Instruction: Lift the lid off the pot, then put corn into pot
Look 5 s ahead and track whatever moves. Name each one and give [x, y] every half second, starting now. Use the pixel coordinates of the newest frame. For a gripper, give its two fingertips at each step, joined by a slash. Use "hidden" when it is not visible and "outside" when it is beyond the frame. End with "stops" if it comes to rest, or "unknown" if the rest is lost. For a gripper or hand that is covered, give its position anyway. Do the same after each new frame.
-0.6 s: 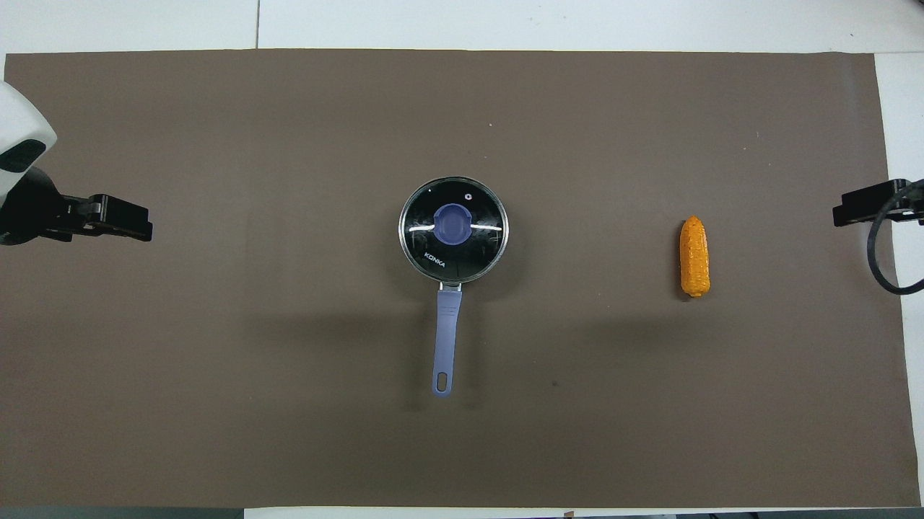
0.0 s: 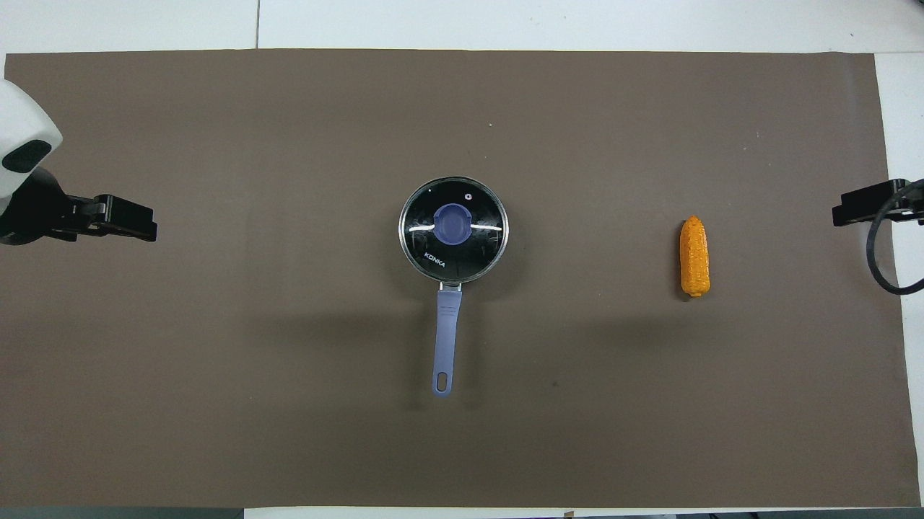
orange corn cob: [694, 257] [694, 257] [694, 257] [694, 257] [694, 257] [694, 257] [701, 246] [722, 212] [716, 198] [692, 196] [675, 197]
robot's left gripper: [147, 230]/[72, 231] [197, 217]/[125, 214] [368, 219]/[302, 212] [462, 220]/[401, 216] [479, 219]/[420, 219] [484, 221]/[427, 222] [483, 221]/[427, 223] [484, 222]/[428, 224] [477, 225]/[430, 226] [471, 225]/[434, 226] [455, 217]/[417, 220]
robot's right gripper: [920, 215]/[840, 216] [907, 210]/[828, 213] [783, 204]/[720, 210] [726, 232]/[675, 237] [718, 243]/[668, 248] [709, 247]/[670, 250] [703, 241]/[682, 243] [725, 202]/[701, 206] [722, 189]/[694, 192] [693, 187]/[663, 191] [680, 188]/[651, 191]

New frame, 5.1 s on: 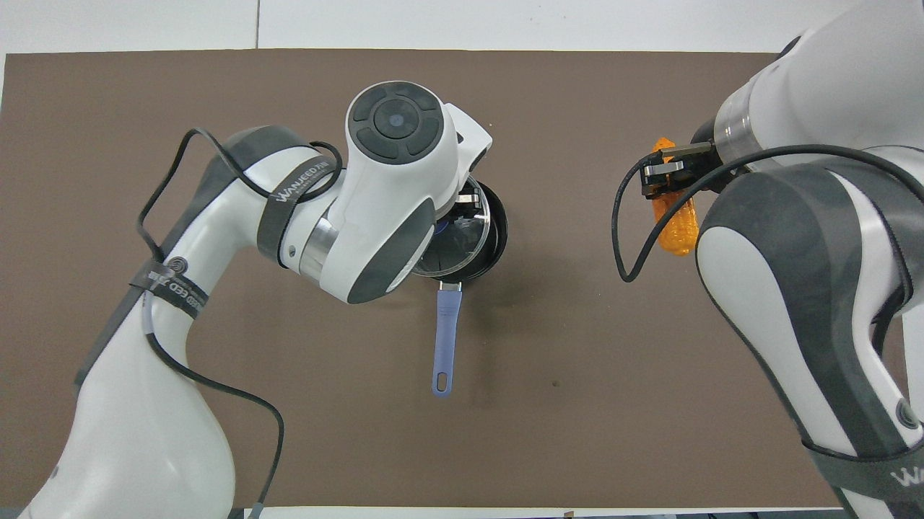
glass lid with blue knob: [436, 223] [320, 198] [208, 174] [170, 194] [180, 218] [189, 233] stops
orange corn cob: [673, 198] [558, 217] [450, 235] stops
robot's left gripper: [448, 214]/[409, 217] [336, 182]/[295, 184] [213, 167]/[174, 167] [174, 189]/[138, 188] [184, 216]/[151, 214] [193, 230]/[161, 228] [197, 233]/[160, 230] [192, 221]/[140, 217] [155, 188]/[92, 186] [123, 220]/[50, 221] [162, 231]/[89, 234]
robot's right gripper: [680, 187]/[650, 190] [573, 190]/[545, 190] [462, 212]/[438, 212] [462, 225]/[440, 225] [480, 221]/[427, 221] [635, 190]/[563, 185] [851, 220]/[766, 217] [918, 246]/[831, 243] outside/[841, 258] [908, 265]/[825, 262] [915, 264]/[832, 261]

